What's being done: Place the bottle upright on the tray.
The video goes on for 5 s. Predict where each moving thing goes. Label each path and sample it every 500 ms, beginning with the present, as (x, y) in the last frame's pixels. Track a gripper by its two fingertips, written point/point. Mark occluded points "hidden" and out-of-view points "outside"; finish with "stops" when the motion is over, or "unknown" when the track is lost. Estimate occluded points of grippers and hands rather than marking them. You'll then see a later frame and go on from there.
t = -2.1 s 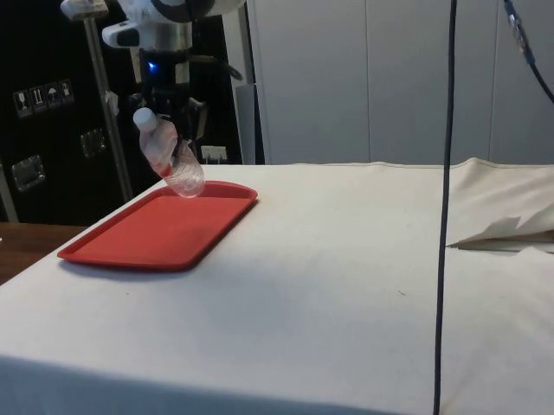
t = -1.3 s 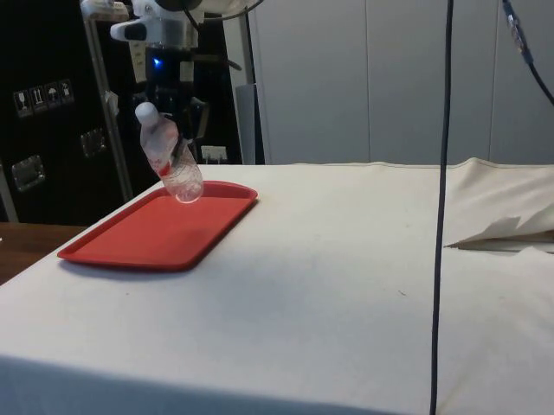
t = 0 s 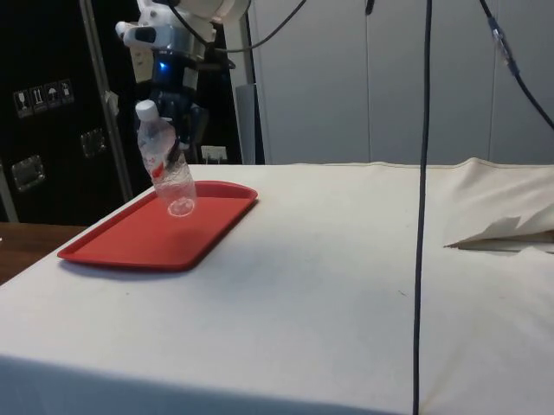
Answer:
clear plastic water bottle: (166, 161) (165, 162) (166, 163) (166, 164) (166, 166) (165, 169) (165, 170) (165, 173) stops
black robot gripper: (151, 156)/(170, 165) (151, 156)/(169, 166) (151, 157)/(169, 167) (151, 158)/(169, 168) (151, 160)/(171, 169) (151, 162)/(170, 171) (151, 163)/(169, 173) (151, 165)/(170, 175) stops

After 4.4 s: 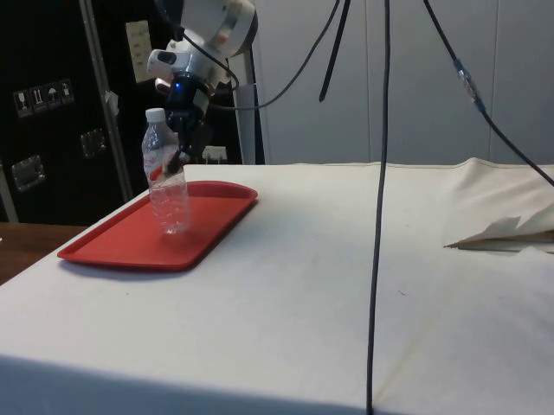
black robot gripper: (151, 164)/(171, 174) (153, 166)/(172, 176) (154, 169)/(173, 178) (153, 167)/(181, 177) (149, 162)/(192, 175) (153, 146)/(198, 160) (155, 131)/(202, 145) (154, 121)/(202, 134) (152, 114)/(201, 127) (151, 109)/(198, 118) (150, 106)/(195, 109)

